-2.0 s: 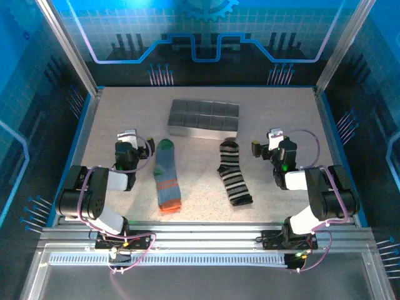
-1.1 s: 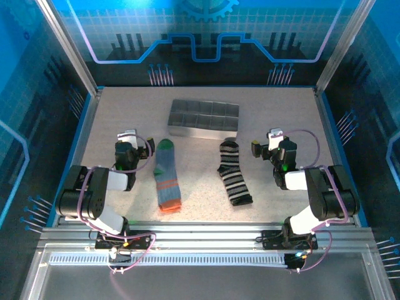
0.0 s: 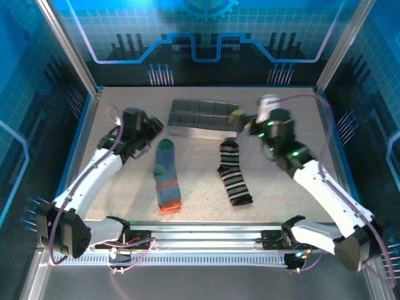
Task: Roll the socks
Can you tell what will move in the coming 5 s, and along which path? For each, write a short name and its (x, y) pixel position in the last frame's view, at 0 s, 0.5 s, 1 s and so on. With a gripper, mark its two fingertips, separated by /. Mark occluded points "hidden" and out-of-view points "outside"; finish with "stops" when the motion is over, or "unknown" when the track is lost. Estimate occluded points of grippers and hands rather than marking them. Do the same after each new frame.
blue socks with green toes and orange cuffs: (167, 176) (167, 176) (167, 175) (168, 175) (168, 174) (168, 172) (167, 171) (167, 170) (167, 170) (165, 168) (165, 168)
robot's left gripper: (147, 137)/(158, 126) (157, 187)/(160, 184) (160, 191)/(163, 189) (163, 191)/(165, 188) (157, 190)/(163, 185) (156, 196)/(158, 193) (162, 195)/(164, 192) (164, 193)/(165, 192) (164, 193)/(165, 192) (163, 193)/(164, 192) (152, 194)/(158, 183)
robot's right gripper: (238, 112)/(262, 110) (192, 210)/(192, 192) (177, 212)/(175, 199) (174, 206)/(174, 205) (174, 202)/(174, 202) (171, 197)/(171, 196) (169, 196)/(169, 196) (169, 198)/(171, 193) (174, 207)/(173, 193) (170, 197)/(169, 191) (169, 192)/(169, 190)

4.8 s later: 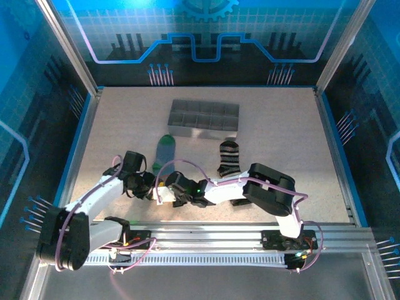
robot's left gripper: (157, 193)/(161, 186) (153, 197)/(158, 184) (159, 199)/(162, 187) (160, 197)/(160, 196) (159, 197)/(159, 197) (156, 197)/(157, 195) (148, 199)/(151, 186) (151, 197)/(154, 187) (154, 192)/(154, 192) (155, 191)/(155, 191) (152, 193)/(155, 188)
robot's right gripper: (169, 192)/(169, 190) (170, 192)/(170, 191) (168, 195)/(168, 194) (170, 201)/(172, 191) (172, 204)/(170, 192) (167, 193)/(167, 192) (165, 192)/(165, 192) (163, 191)/(163, 191) (165, 194)/(166, 189) (167, 198)/(165, 185) (166, 188)/(166, 187)

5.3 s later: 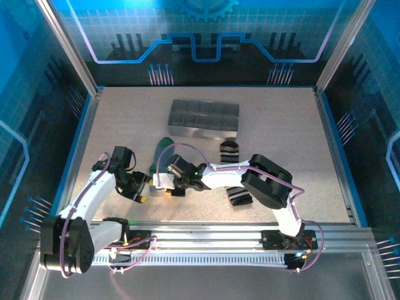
blue socks with green toes and orange cuffs: (161, 166) (162, 165) (162, 166) (163, 172) (164, 176) (164, 175) stops
robot's left gripper: (145, 197)/(151, 185) (150, 195)/(154, 182) (155, 189)/(155, 187) (154, 195)/(155, 194) (153, 200)/(154, 199) (151, 201)/(153, 196) (144, 199)/(150, 186) (149, 199)/(154, 188) (154, 195)/(155, 193) stops
robot's right gripper: (167, 188)/(167, 187) (165, 187)/(165, 187) (163, 188)/(164, 188) (168, 204)/(168, 190) (167, 205)/(165, 195) (164, 199)/(164, 198) (164, 197)/(164, 196) (166, 195)/(166, 194) (165, 197)/(166, 192) (168, 201)/(168, 188) (169, 195)/(168, 181)

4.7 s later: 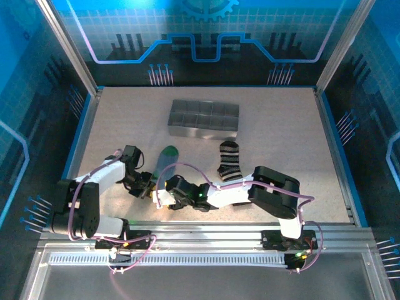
robot's left gripper: (154, 194)/(155, 193) (154, 194)/(155, 193) (153, 195)/(155, 192) (144, 196)/(150, 182) (150, 193)/(155, 182) (151, 195)/(155, 186) (154, 192)/(156, 187) (155, 190)/(156, 187) (153, 191)/(156, 185) (140, 194)/(148, 180) (147, 191)/(153, 177)
robot's right gripper: (169, 199)/(168, 185) (167, 199)/(166, 185) (162, 192)/(162, 192) (162, 193)/(162, 192) (162, 190)/(163, 190) (163, 188)/(163, 188) (163, 187)/(164, 186) (165, 200)/(165, 185) (163, 189)/(162, 186) (163, 186)/(163, 186) (164, 183)/(164, 182)

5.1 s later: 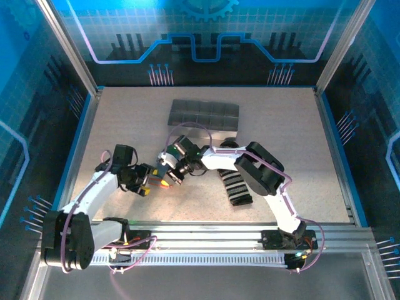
blue socks with green toes and orange cuffs: (164, 167) (166, 168) (184, 177) (189, 179) (186, 178) (186, 178) (186, 177) (187, 180) (189, 182) (188, 183) (185, 182)
robot's left gripper: (149, 188)/(155, 174) (155, 187)/(158, 180) (173, 192)/(174, 190) (175, 195)/(176, 194) (174, 194)/(175, 193) (161, 193)/(170, 178) (170, 189)/(176, 179) (175, 190)/(181, 184) (173, 196)/(174, 194) (173, 196)/(175, 194) (164, 198)/(175, 185)
robot's right gripper: (164, 182)/(164, 182) (165, 182)/(165, 182) (181, 192)/(183, 189) (186, 208)/(188, 193) (183, 195)/(183, 193) (184, 192)/(184, 191) (185, 189)/(185, 188) (185, 188)/(185, 188) (188, 203)/(190, 190) (182, 203)/(182, 190) (182, 195)/(182, 194)

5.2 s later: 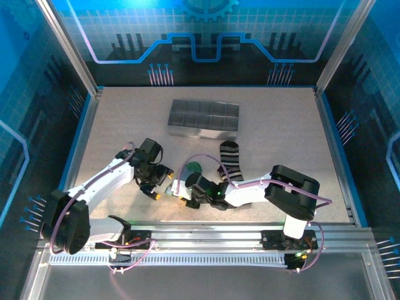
robot's left gripper: (160, 194)/(170, 179) (168, 193)/(177, 181) (176, 195)/(182, 188) (178, 194)/(181, 190) (178, 194)/(181, 190) (166, 192)/(177, 177) (170, 195)/(179, 183) (179, 192)/(184, 186) (178, 192)/(184, 186) (176, 191)/(182, 185) (172, 188)/(182, 172)
robot's right gripper: (184, 195)/(184, 194) (186, 192)/(186, 191) (185, 192)/(185, 191) (188, 202)/(191, 188) (186, 195)/(187, 189) (187, 193)/(187, 192) (188, 192)/(188, 191) (188, 194)/(191, 188) (188, 196)/(191, 183) (184, 189)/(185, 188) (187, 188)/(187, 188)

